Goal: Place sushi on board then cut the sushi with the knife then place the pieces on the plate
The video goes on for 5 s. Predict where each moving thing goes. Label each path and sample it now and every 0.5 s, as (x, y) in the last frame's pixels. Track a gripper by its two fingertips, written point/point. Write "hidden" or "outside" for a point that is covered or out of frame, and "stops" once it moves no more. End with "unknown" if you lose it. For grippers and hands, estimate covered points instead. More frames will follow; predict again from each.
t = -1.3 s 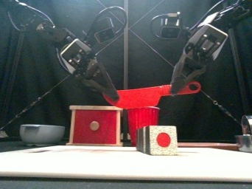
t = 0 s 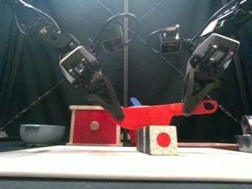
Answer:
red plastic knife: (157, 114) (160, 128) (159, 136) (157, 124) (157, 107) (159, 111) (162, 117) (164, 134) (165, 136) (161, 126) (164, 105)
robot's left gripper: (115, 105)/(112, 101) (115, 115)/(111, 112) (114, 124)/(111, 123) (113, 109)/(111, 106) (111, 97)/(106, 93) (111, 100)/(106, 96) (110, 106)/(105, 102) (106, 124)/(101, 122) (108, 124)/(103, 122) (110, 105)/(106, 101) (107, 93)/(100, 87)
robot's right gripper: (188, 106)/(186, 107) (193, 120)/(191, 121) (190, 129)/(189, 130) (182, 112)/(181, 112) (192, 98)/(191, 99) (194, 102)/(193, 103) (197, 109)/(196, 110) (201, 127)/(199, 128) (196, 129)/(194, 129) (188, 110)/(187, 111) (198, 95)/(196, 97)

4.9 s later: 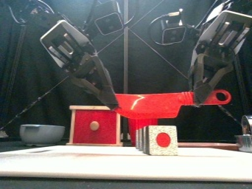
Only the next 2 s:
red plastic knife: (164, 104) (166, 111) (167, 129) (170, 116) (172, 103)
toy sushi piece with red dot: (162, 140) (162, 140) (162, 140) (165, 141) (168, 141)
robot's left gripper: (107, 92)/(100, 87) (107, 100)/(100, 95) (102, 120)/(95, 117) (98, 118)/(89, 113) (107, 82)/(93, 68)
robot's right gripper: (197, 95)/(196, 97) (200, 102)/(198, 103) (206, 122)/(204, 124) (217, 120)/(215, 122) (208, 89)/(206, 92)

